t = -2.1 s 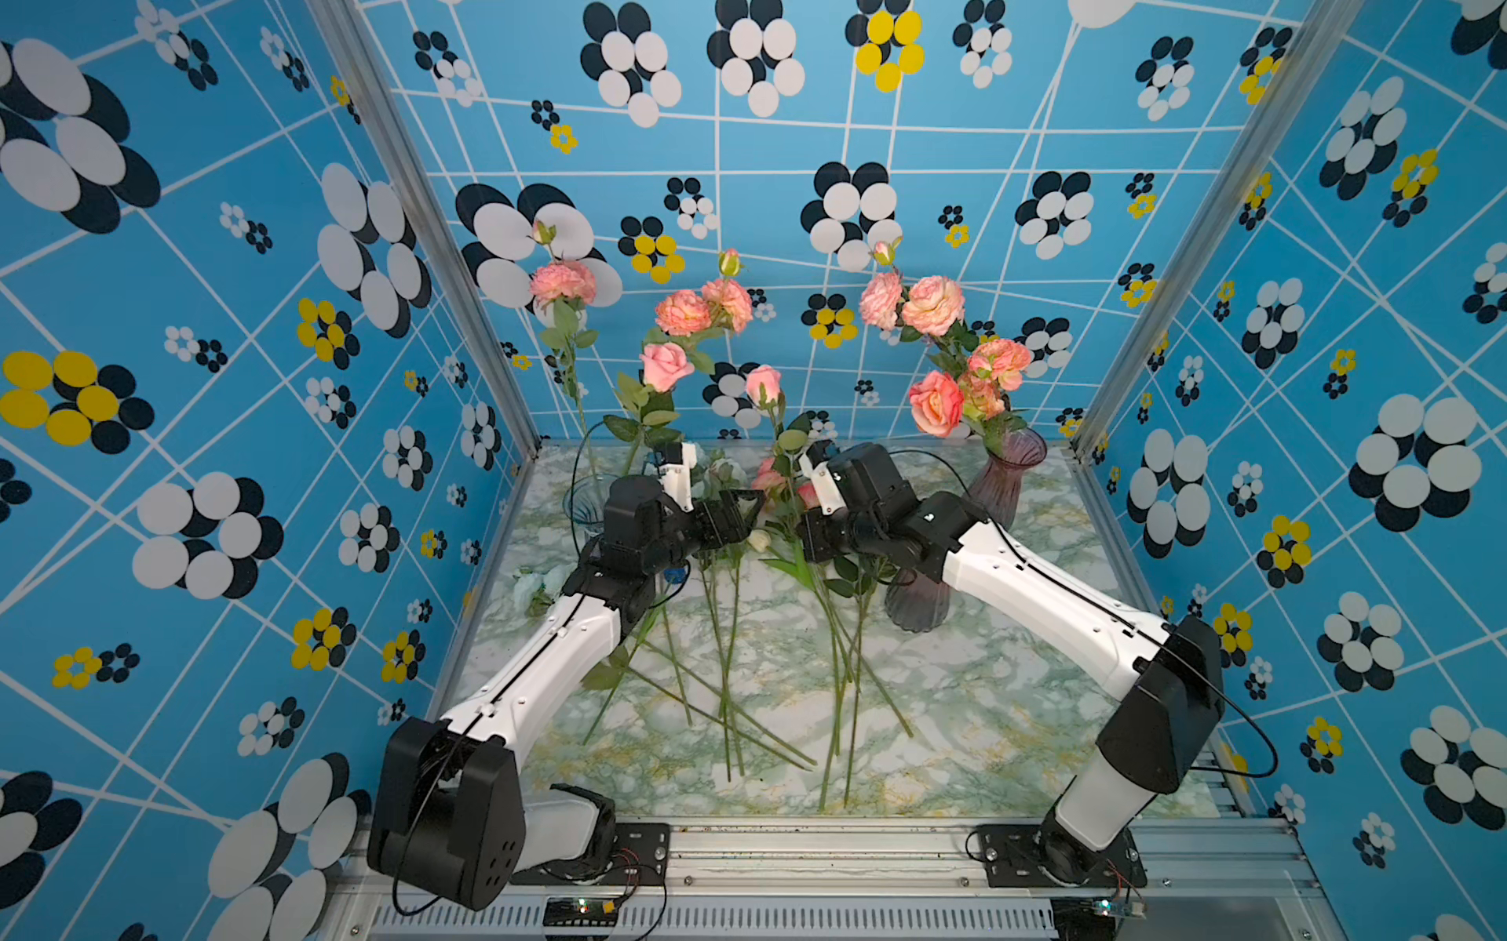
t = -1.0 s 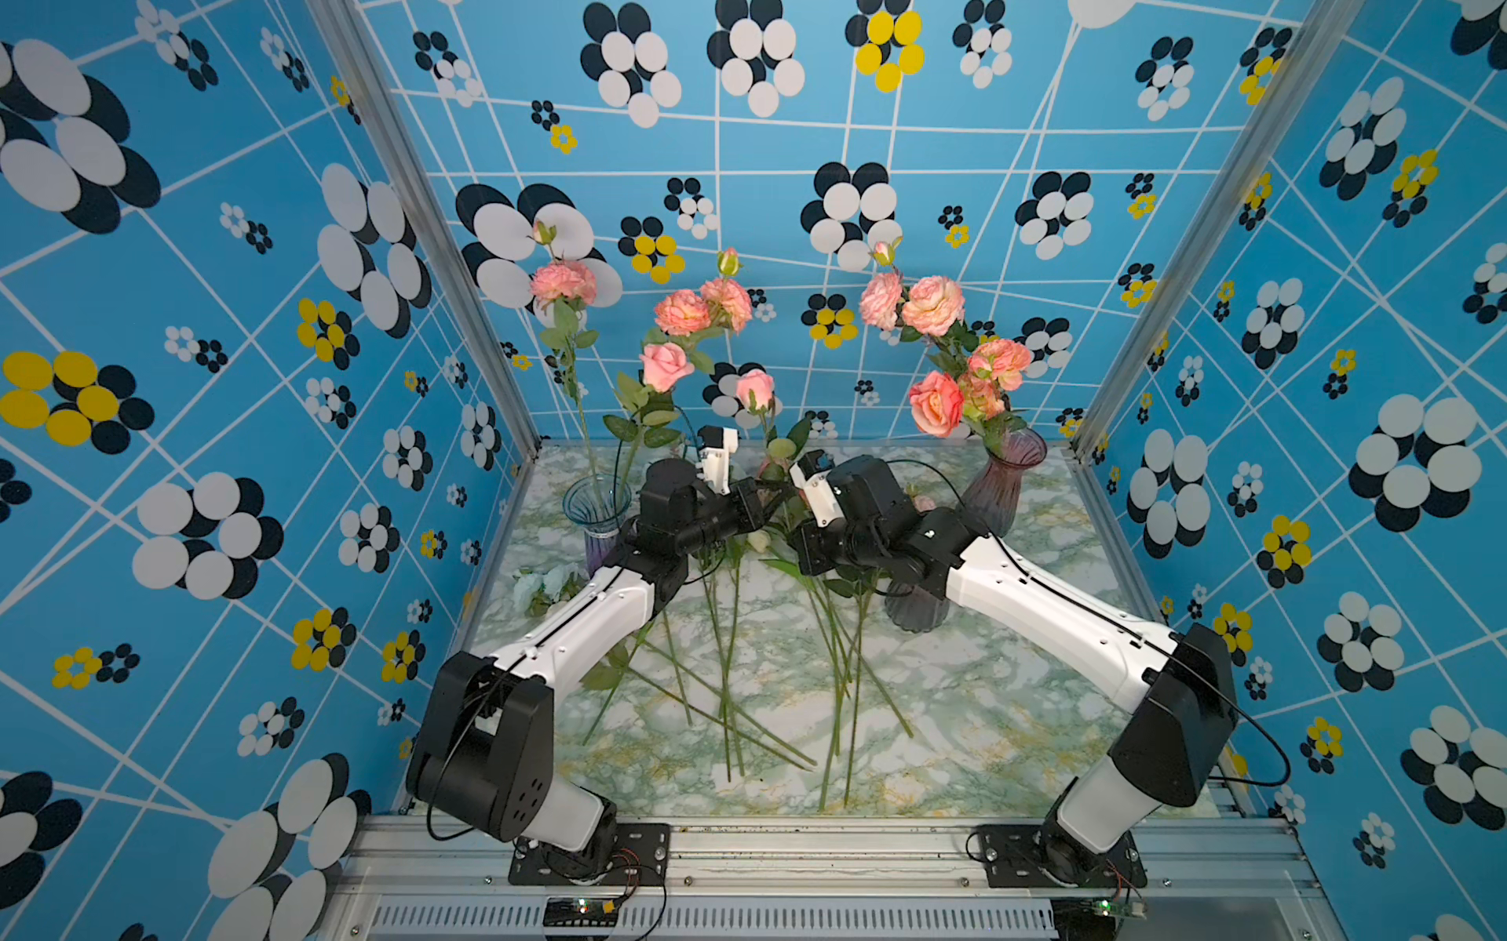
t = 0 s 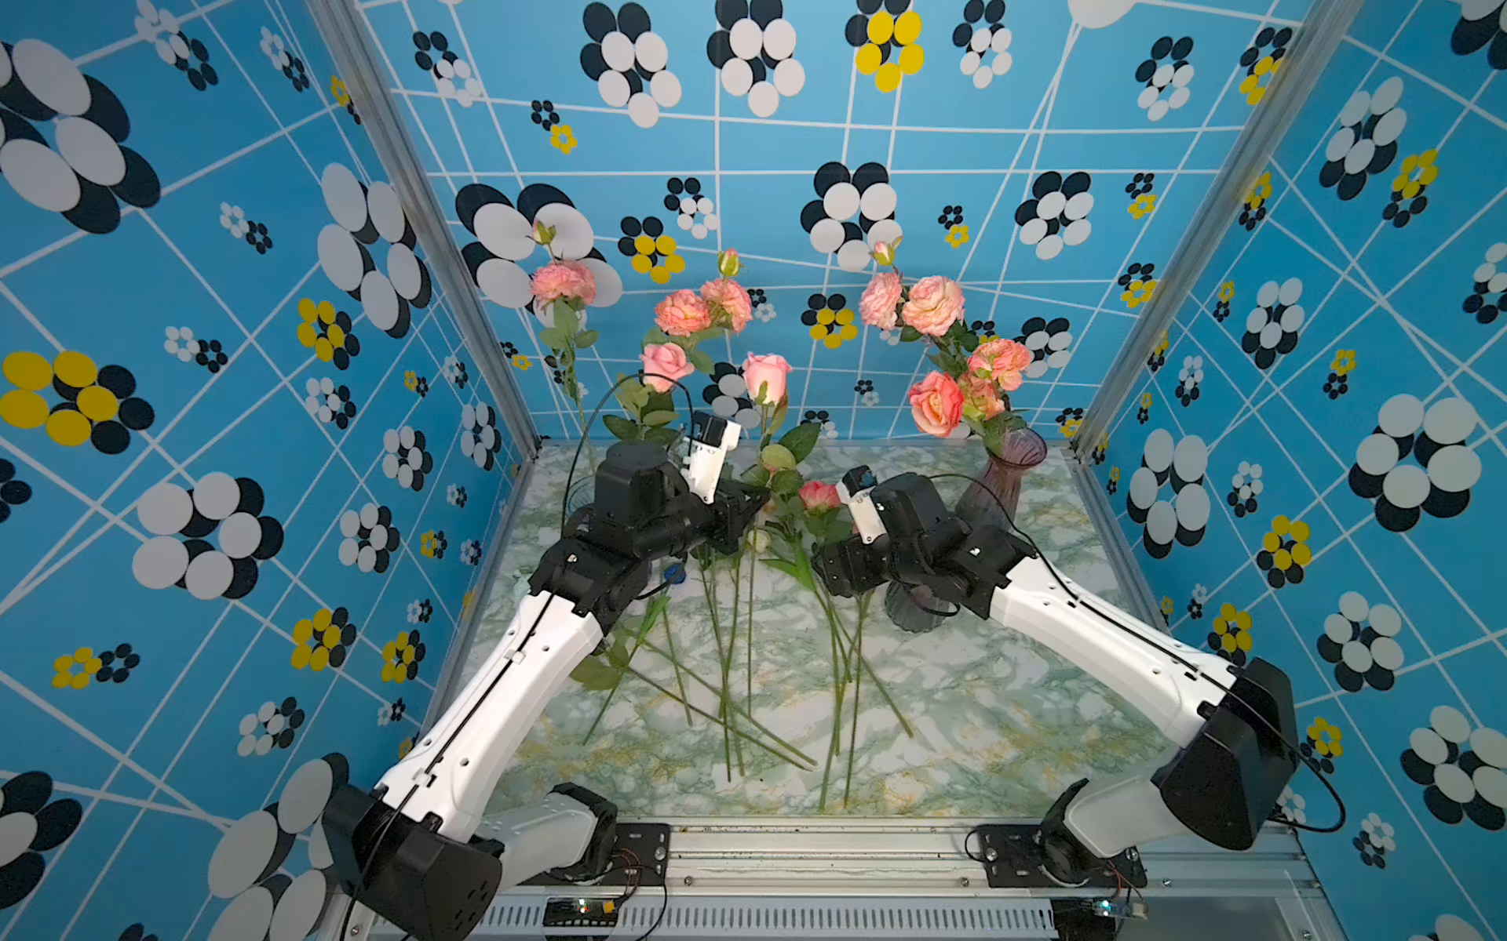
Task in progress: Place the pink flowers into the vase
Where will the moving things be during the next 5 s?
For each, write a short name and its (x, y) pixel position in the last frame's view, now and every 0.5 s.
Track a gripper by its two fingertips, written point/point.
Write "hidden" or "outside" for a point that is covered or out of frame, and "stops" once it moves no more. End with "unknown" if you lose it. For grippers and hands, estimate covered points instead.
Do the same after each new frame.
light pink rose: (758, 485) (687, 416) (553, 333) (532, 320) (564, 401) (575, 433) (563, 442) (524, 448) stops
robot's left gripper: (767, 492)/(769, 493) (710, 429)/(714, 431) (536, 329)/(541, 330) (534, 330)/(539, 330) (570, 406)/(574, 406) (579, 433)/(584, 433) (571, 436)/(589, 434) (556, 445)/(596, 440) (545, 453)/(608, 445) (545, 457)/(613, 450) (564, 467)/(635, 463)
robot's right gripper: (813, 563)/(867, 542) (800, 561)/(853, 542) (795, 568)/(847, 549) (796, 566)/(847, 549) (796, 566)/(848, 552) (797, 574)/(849, 562) (797, 574)/(849, 563) (797, 575)/(849, 564) (797, 577)/(849, 565) (799, 585)/(844, 575) (815, 607)/(836, 602)

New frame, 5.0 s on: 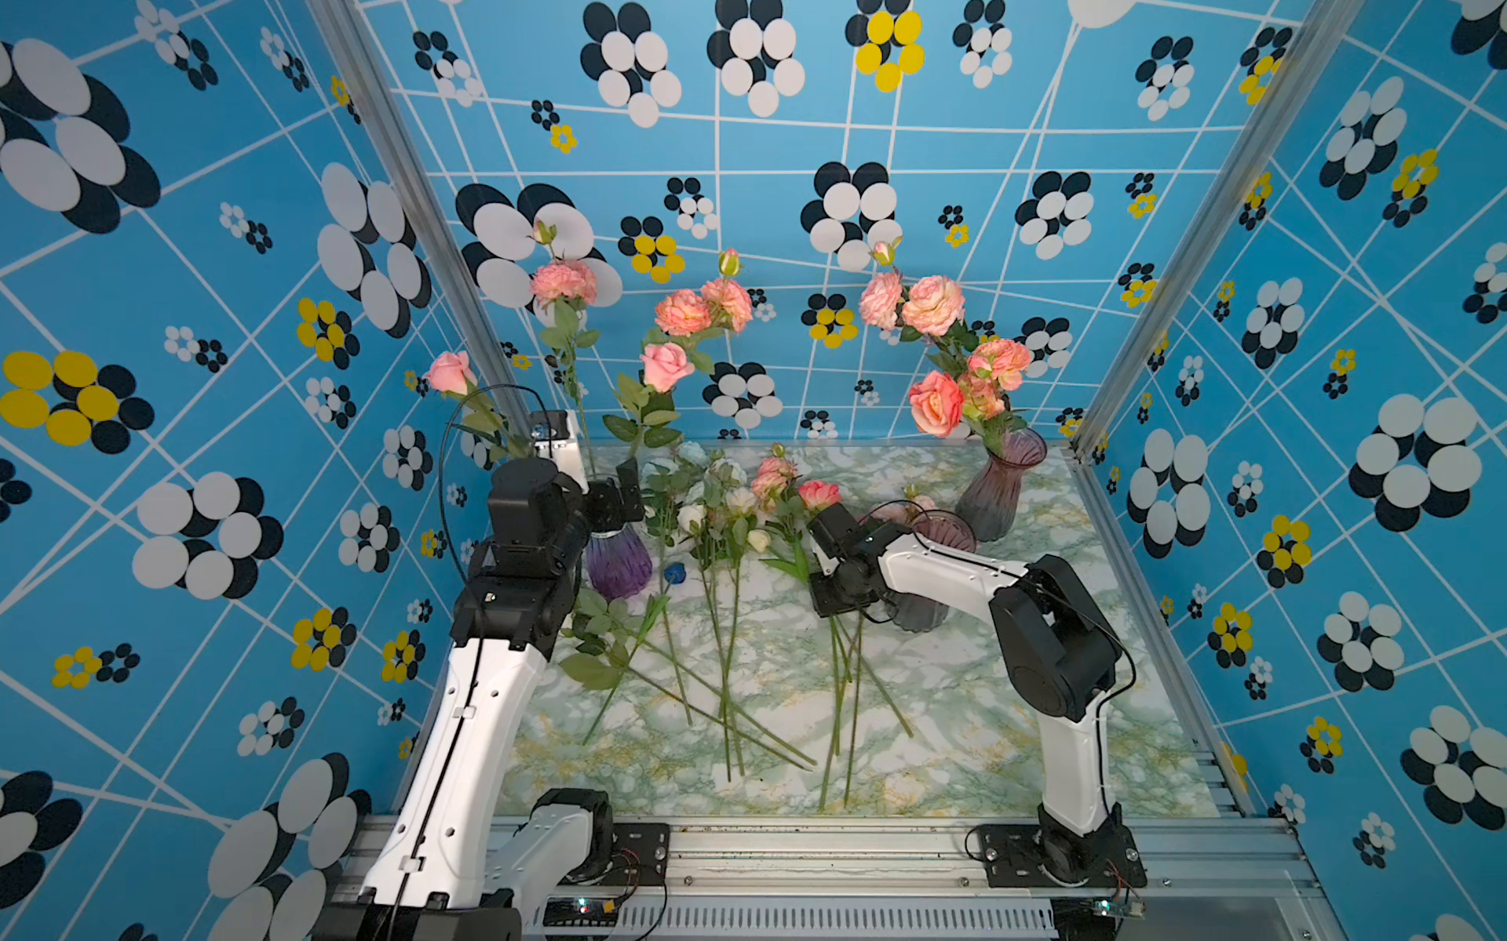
peach-pink double-bloom flower: (815, 565) (819, 562) (812, 516) (794, 492) (798, 488) (810, 458) (812, 421) (793, 340) (783, 288) (816, 276) (824, 265)
robot's left gripper: (564, 467)/(635, 463) (641, 491)/(703, 486) (723, 515)/(768, 498) (776, 510)/(809, 494) (800, 499)/(807, 496) (819, 482)/(821, 481) (824, 462)/(827, 461) (824, 420)/(827, 420) (825, 376)/(829, 377) (858, 368)/(862, 369) (863, 348)/(867, 349)
robot's right gripper: (815, 607)/(836, 602) (825, 596)/(828, 596) (825, 555)/(828, 554) (810, 552)/(813, 551) (811, 556)/(813, 555) (814, 550)/(821, 547) (822, 560)/(863, 541) (857, 565)/(912, 534) (900, 545)/(963, 521) stops

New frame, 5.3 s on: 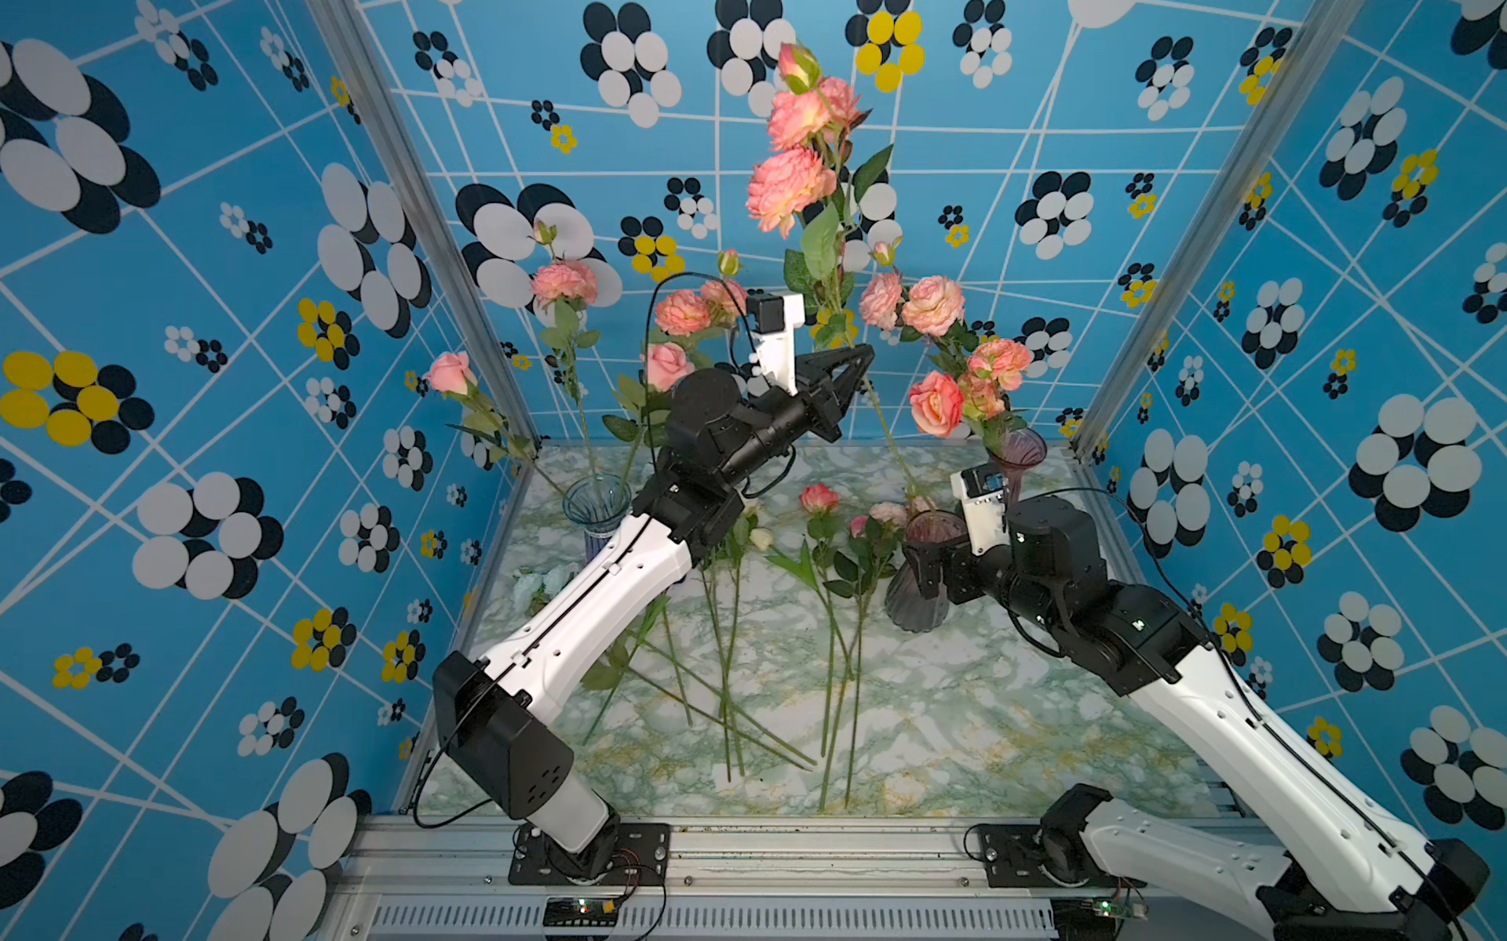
peach-pink double-bloom flower: (829, 259) (873, 340) (881, 401) (854, 429) (843, 437) (834, 454) (841, 447) (852, 423) (863, 416) stops
robot's left gripper: (868, 350)/(872, 351) (894, 419)/(897, 420) (910, 461)/(918, 464) (910, 473)/(927, 481) (906, 480)/(937, 499) (894, 474)/(940, 506) (871, 496)/(918, 532) (815, 496)/(867, 540) (739, 495)/(800, 519) (711, 517)/(770, 526) (700, 525)/(758, 529)
robot's right gripper: (905, 546)/(968, 526) (908, 546)/(971, 526) (906, 546)/(969, 527) (903, 546)/(966, 528) (901, 548)/(963, 531) (900, 550)/(962, 532) (898, 555)/(959, 538) (888, 553)/(949, 537) (844, 586)/(903, 572) (819, 637)/(868, 625) (810, 634)/(838, 627)

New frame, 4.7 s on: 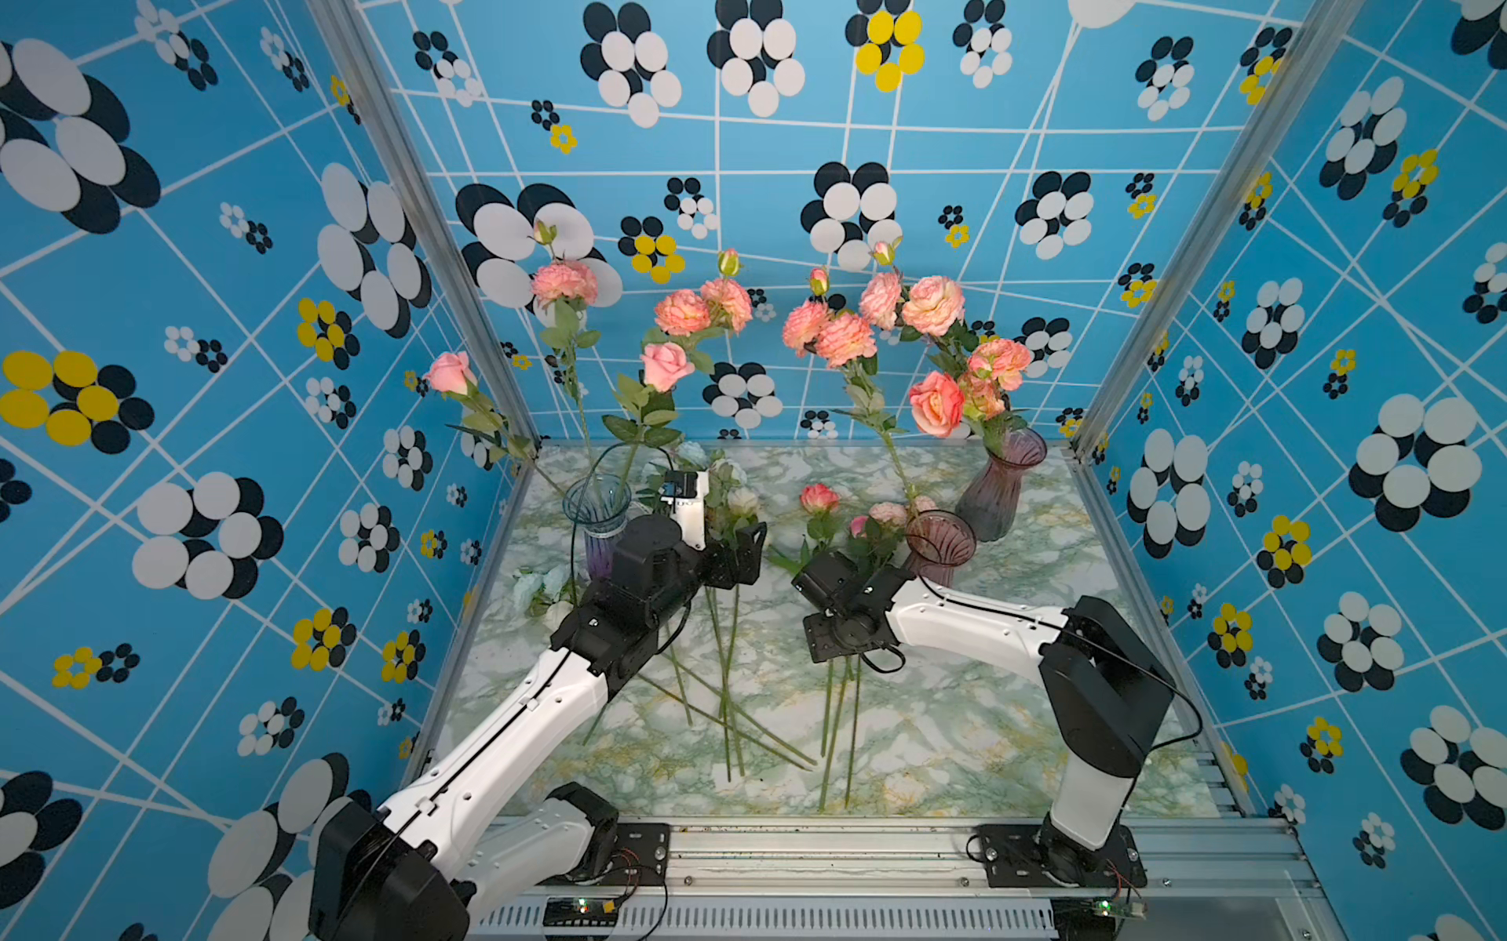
coral pink rose: (826, 593) (826, 593) (826, 593) (816, 588) (814, 563) (815, 534) (805, 512) (799, 503) (806, 475) (800, 453) (793, 463)
deep pink rosebud with dark leaves: (855, 623) (855, 623) (855, 623) (877, 628) stops
white tulip: (808, 588) (808, 588) (808, 588) (808, 588) (808, 579) (806, 563) (800, 547) (795, 535) (781, 532) (764, 579) (766, 617)
robot's left gripper: (706, 520)/(764, 527) (698, 526)/(756, 529) (700, 528)/(757, 529) (702, 529)/(758, 530) (698, 530)/(753, 528) (731, 549)/(778, 538) (772, 513)/(813, 503) (797, 498)/(818, 491) (822, 474)/(825, 473) (810, 462)/(813, 462) (796, 471)/(799, 471)
robot's right gripper: (816, 643)/(857, 633) (809, 637)/(833, 632) (814, 648)/(835, 644) (824, 648)/(829, 647) (834, 612)/(836, 611) (842, 581)/(844, 580) (836, 567)/(838, 567) (836, 559)/(838, 558) (834, 557)/(837, 556) (839, 569)/(874, 557) (862, 548)/(917, 535)

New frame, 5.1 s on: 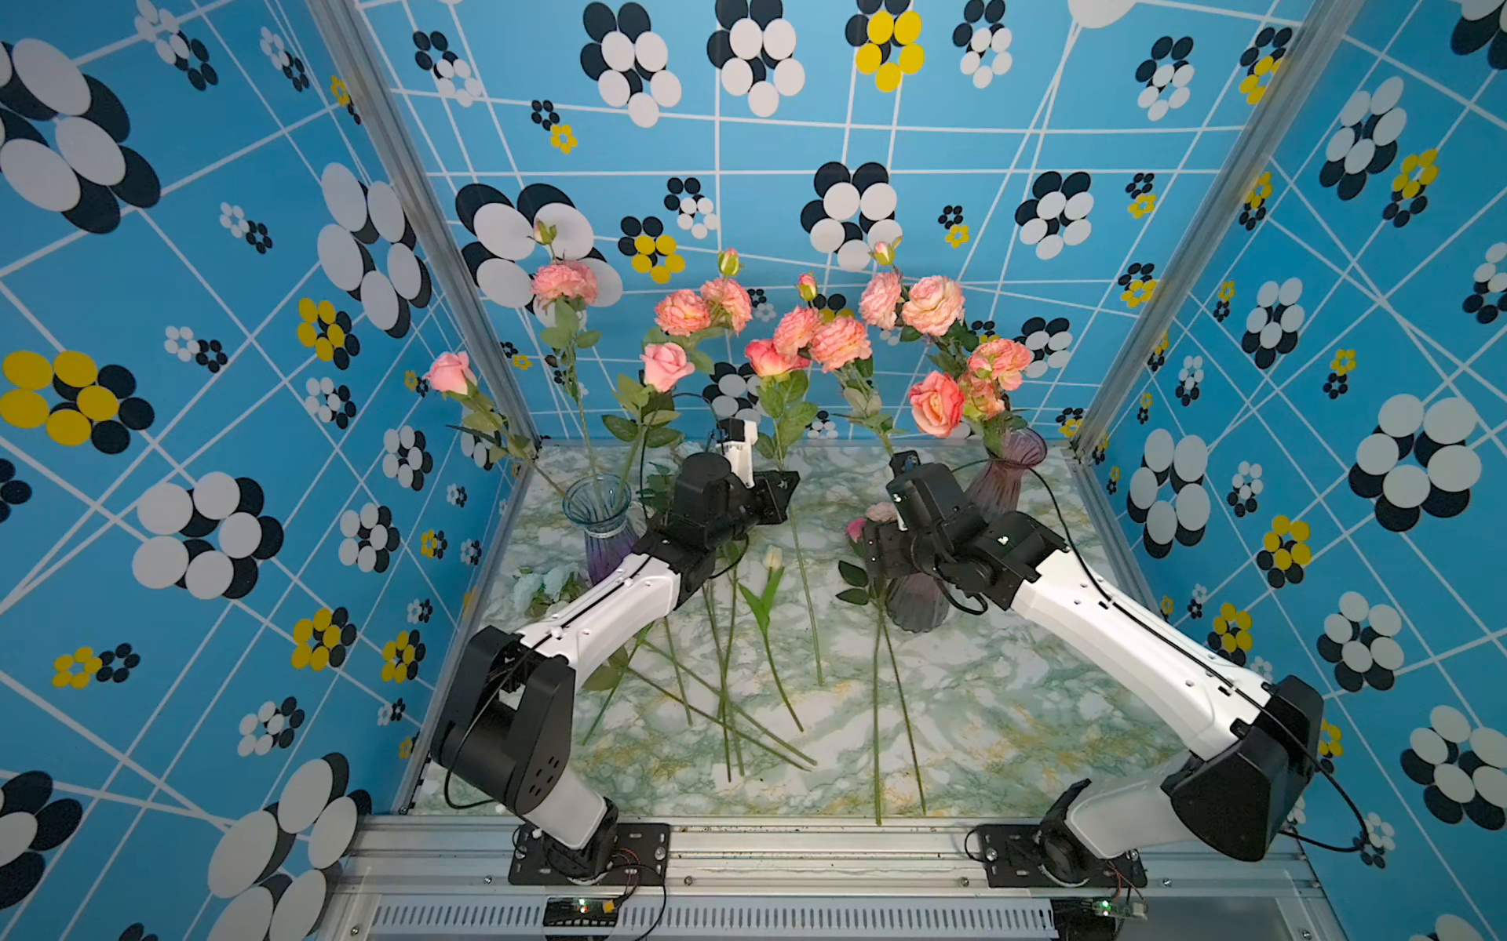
coral pink rose: (791, 466) (785, 495) (782, 509) (810, 461) (848, 403) (881, 357) (891, 401) (888, 467) stops
robot's left gripper: (796, 476)/(798, 476) (793, 500)/(795, 500) (787, 531)/(789, 532) (823, 483)/(826, 484) (877, 392)/(881, 394) (908, 362)/(911, 364) (913, 425)/(916, 426) (902, 454)/(927, 466) (880, 462)/(939, 492) (848, 483)/(906, 515) (810, 495)/(866, 523)
robot's right gripper: (868, 542)/(924, 530) (862, 514)/(919, 505) (870, 505)/(927, 497) (892, 531)/(958, 521) (934, 541)/(1004, 533) (945, 548)/(1017, 540) (945, 552)/(1017, 544) (939, 554)/(1009, 546) (932, 559)/(1001, 550) (916, 592)/(980, 584) (910, 663)/(956, 660)

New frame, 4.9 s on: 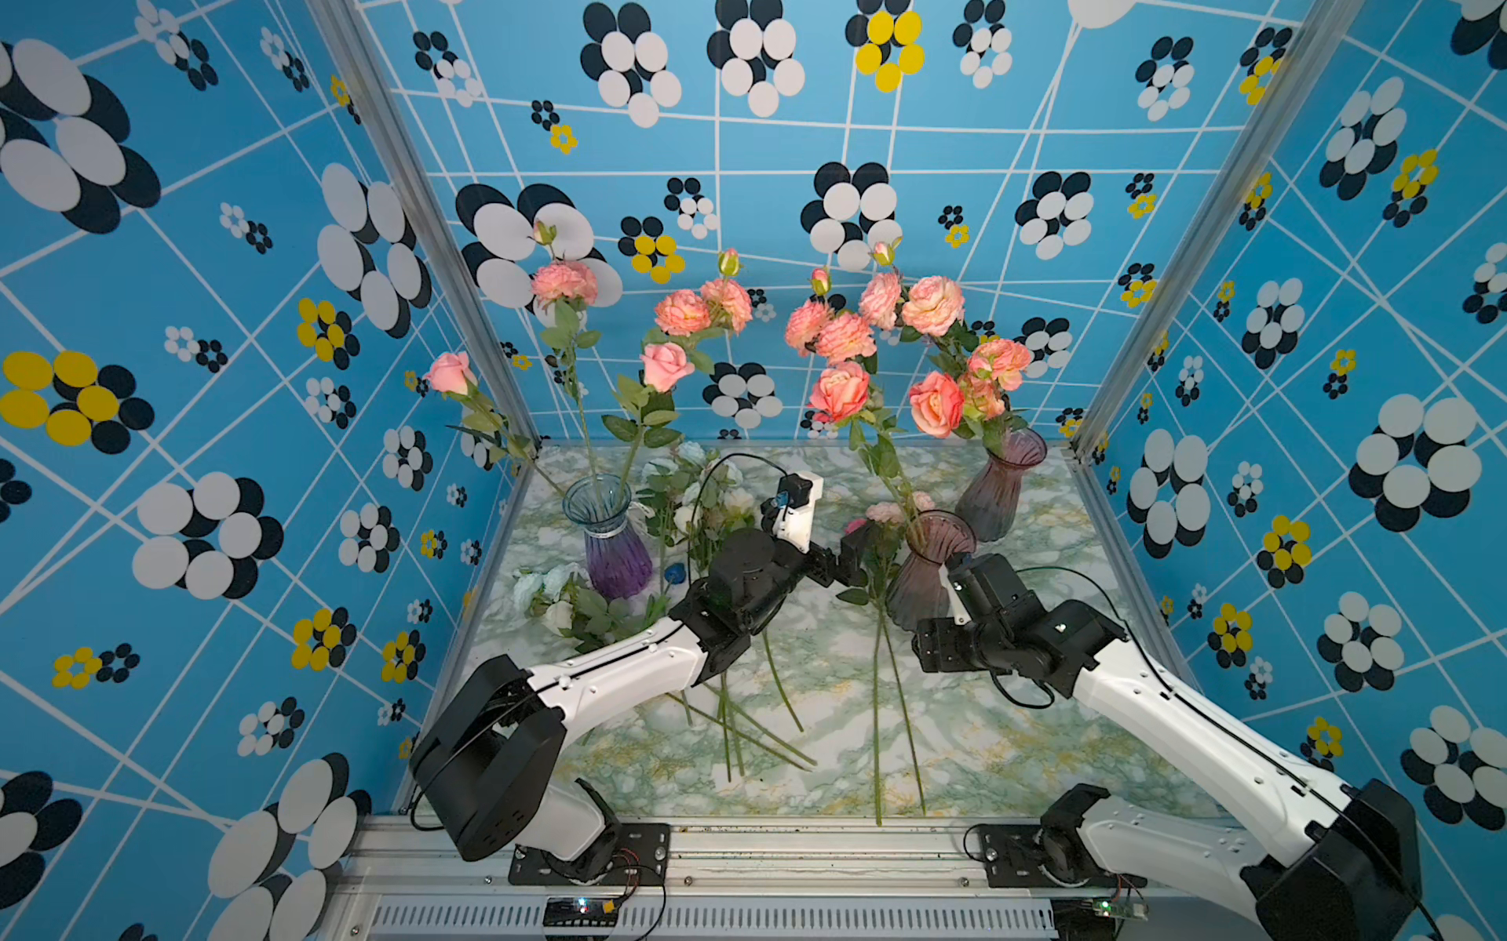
deep pink rosebud with dark leaves: (885, 630) (885, 630) (888, 630) (874, 605) (857, 576) (848, 555) (838, 536) (805, 499) (812, 500) (823, 457) (834, 414)
robot's left gripper: (817, 494)/(873, 524) (795, 504)/(850, 528) (784, 509)/(838, 527) (783, 523)/(829, 528) (805, 533)/(835, 526) (835, 531)/(853, 521) (852, 528)/(853, 527) (822, 500)/(823, 500) (834, 511)/(836, 511) (849, 445)/(852, 447) (874, 392)/(877, 394)
robot's right gripper: (914, 645)/(964, 642) (895, 682)/(925, 681) (895, 673)/(912, 673) (883, 638)/(885, 638) (873, 607)/(874, 606) (863, 595)/(865, 594) (855, 583)/(856, 583) (862, 570)/(894, 558) (902, 549)/(968, 533) (922, 537)/(990, 531) (930, 538)/(998, 535)

